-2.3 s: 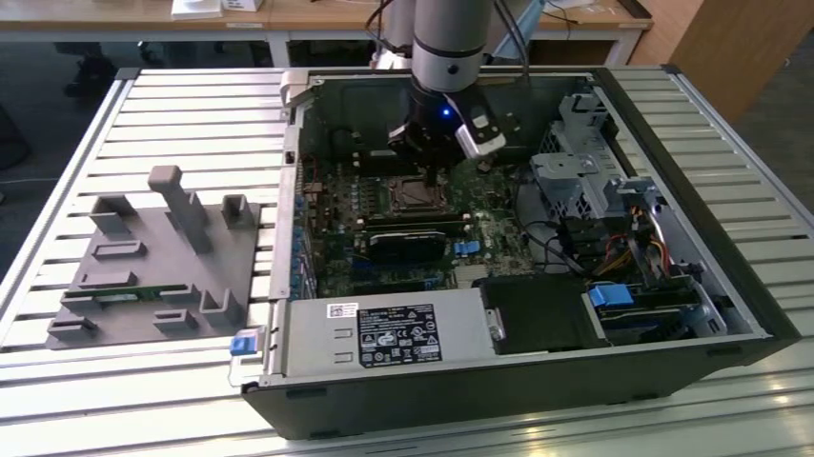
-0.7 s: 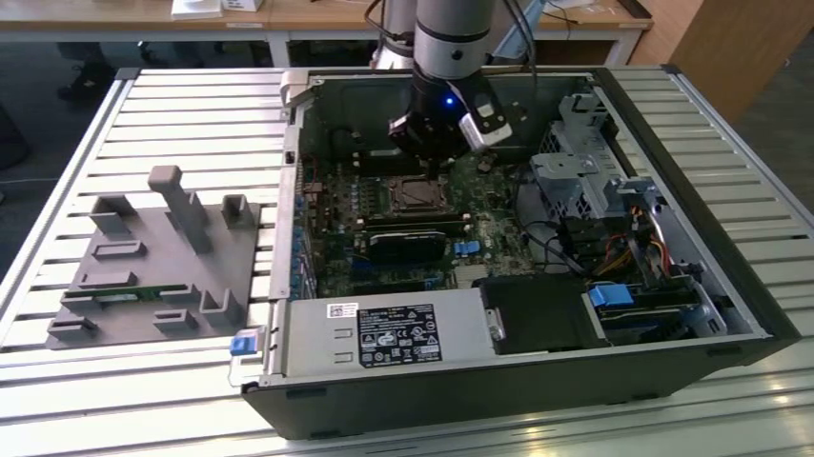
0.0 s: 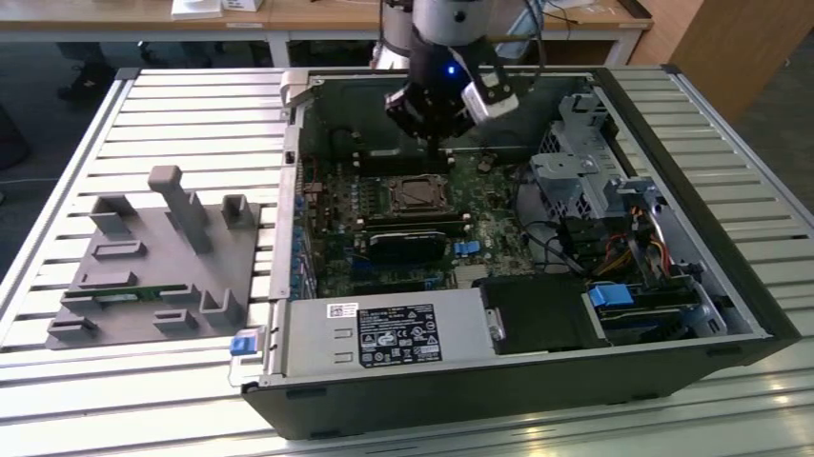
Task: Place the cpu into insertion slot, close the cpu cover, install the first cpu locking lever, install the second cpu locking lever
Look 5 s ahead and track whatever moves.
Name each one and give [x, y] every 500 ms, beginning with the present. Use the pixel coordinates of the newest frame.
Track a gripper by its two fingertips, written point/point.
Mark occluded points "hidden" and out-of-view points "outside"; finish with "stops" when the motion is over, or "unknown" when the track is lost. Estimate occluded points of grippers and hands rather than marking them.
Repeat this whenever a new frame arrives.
gripper: [430, 160]/[430, 160] [428, 122]/[428, 122] [427, 109]/[427, 109] [427, 109]/[427, 109] [427, 109]/[427, 109] [427, 110]/[427, 110] [427, 112]/[426, 112] stops

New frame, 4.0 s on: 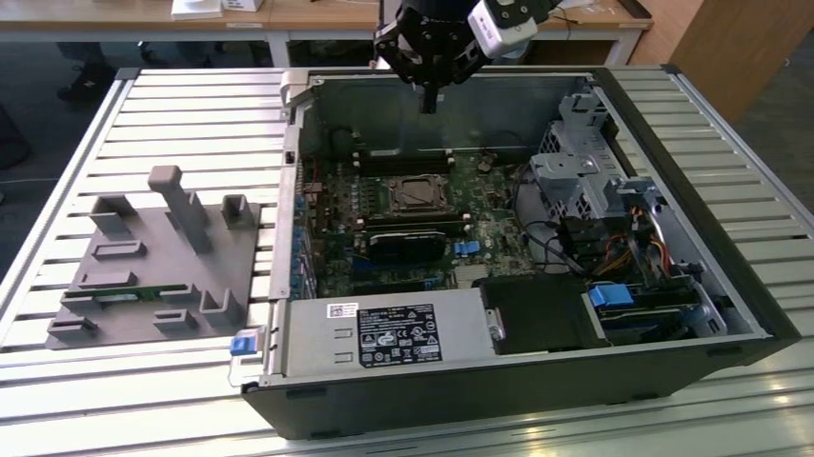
gripper: [427, 117]/[427, 117] [427, 118]/[427, 118] [427, 118]/[427, 118] [427, 121]/[426, 121] [426, 126]/[426, 126] [427, 131]/[427, 131] [427, 135]/[427, 135] [427, 139]/[426, 139] [427, 141]/[426, 141] [430, 145]/[429, 145] [431, 149]/[430, 149]

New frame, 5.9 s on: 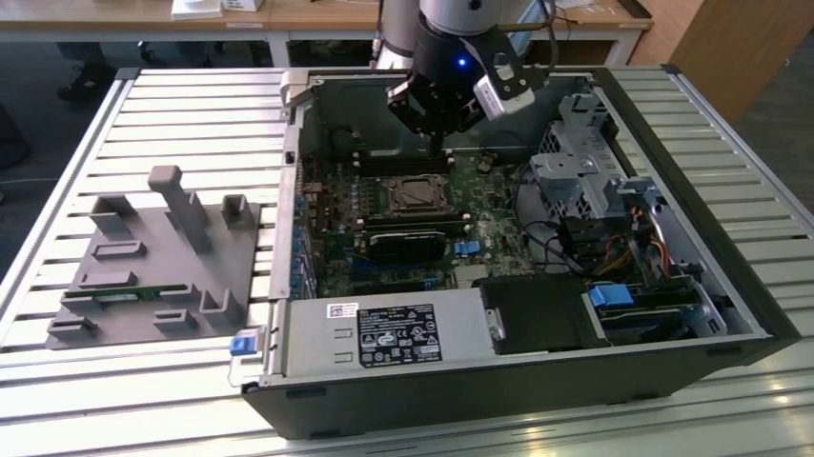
gripper: [433, 158]/[433, 158] [433, 163]/[433, 164] [432, 163]/[432, 163] [432, 166]/[431, 166] [431, 170]/[431, 170] [431, 173]/[430, 173] [431, 174]/[430, 174] [431, 180]/[431, 180] stops

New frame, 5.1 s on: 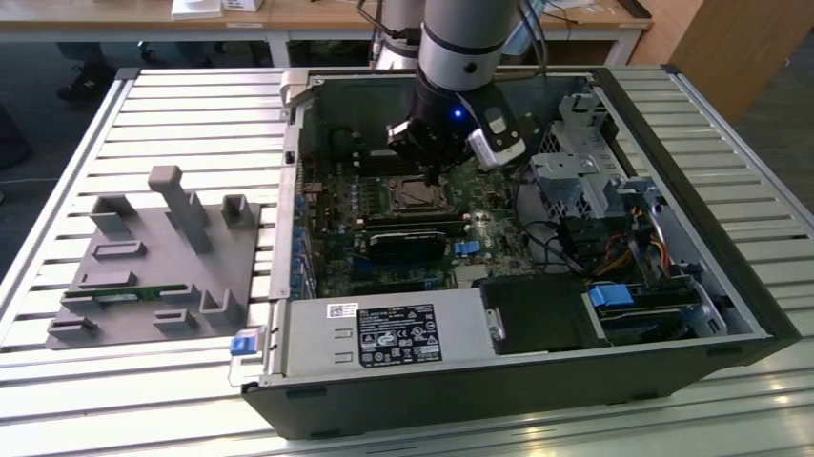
gripper: [431, 186]/[430, 187] [431, 194]/[430, 194] [430, 196]/[430, 196] [424, 198]/[424, 198] [423, 200]/[423, 200] [418, 202]/[417, 202] [415, 205]/[415, 205] [413, 209]/[413, 209] [410, 207]/[409, 207] stops

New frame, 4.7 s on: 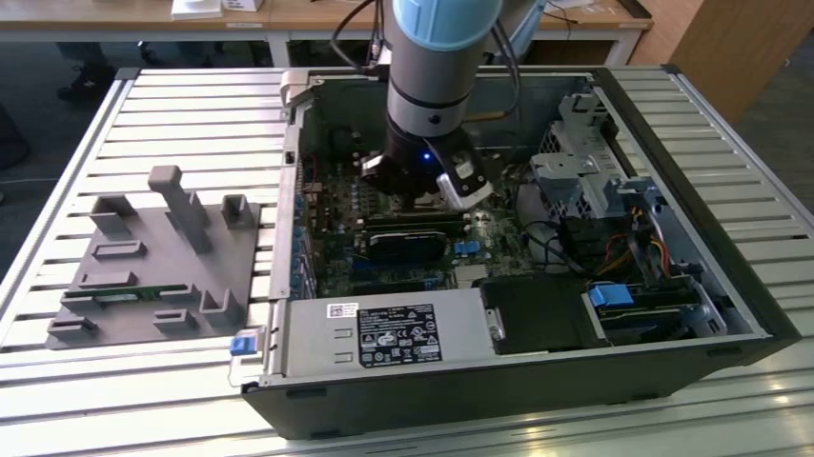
gripper: [408, 210]/[408, 210] [404, 212]/[404, 212] [403, 212]/[402, 212] [402, 215]/[402, 215] [401, 217]/[400, 218] [399, 219]/[398, 219] [397, 218]/[397, 218] stops

